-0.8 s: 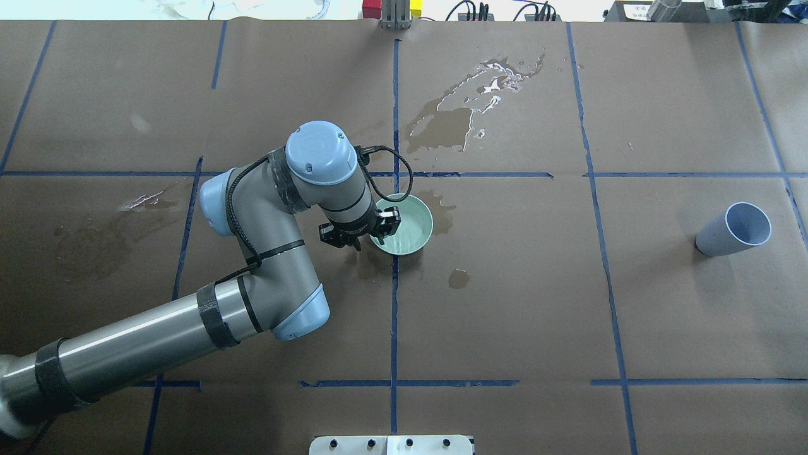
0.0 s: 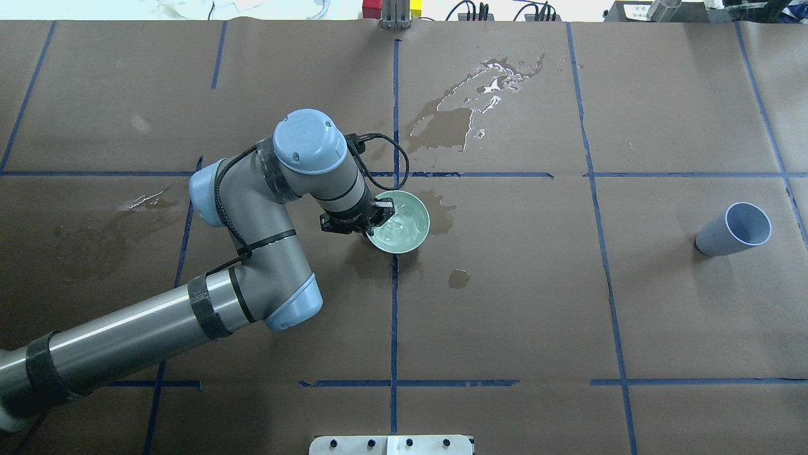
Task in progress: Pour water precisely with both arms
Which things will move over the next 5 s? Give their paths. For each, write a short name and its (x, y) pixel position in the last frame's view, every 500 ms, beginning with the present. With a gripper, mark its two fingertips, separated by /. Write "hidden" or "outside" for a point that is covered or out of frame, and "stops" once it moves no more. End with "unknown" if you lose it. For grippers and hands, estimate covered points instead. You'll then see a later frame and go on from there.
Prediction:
light green bowl: (398, 222) (366, 215) (330, 215) (286, 217) (236, 223) (183, 228) (133, 235) (94, 241) (79, 247) (66, 254) (66, 256)
robot's left gripper: (367, 234)/(369, 233) (338, 226)/(340, 225) (303, 223)/(304, 222) (262, 224)/(263, 224) (209, 230)/(211, 230) (161, 233)/(162, 233) (106, 236)/(107, 236) (72, 243)/(73, 243) (57, 248)/(58, 248) (45, 255)/(46, 255) (41, 256)/(44, 257)

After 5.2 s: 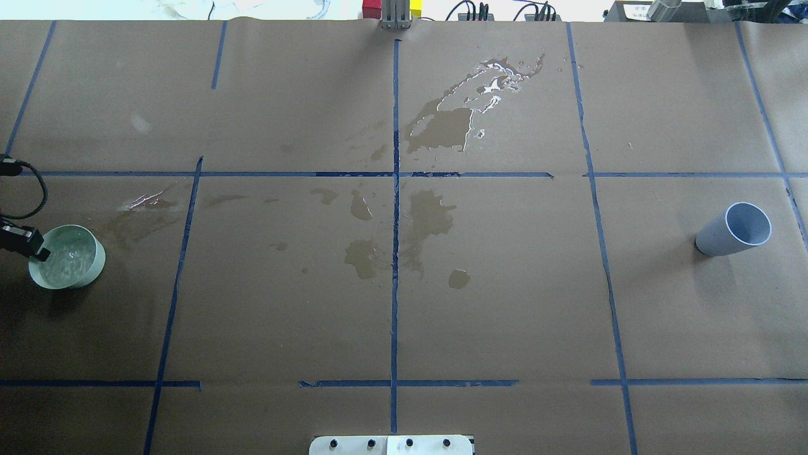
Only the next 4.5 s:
robot's left gripper: (37, 256)/(45, 258) (9, 240)/(39, 243) outside outside outside outside outside outside outside outside

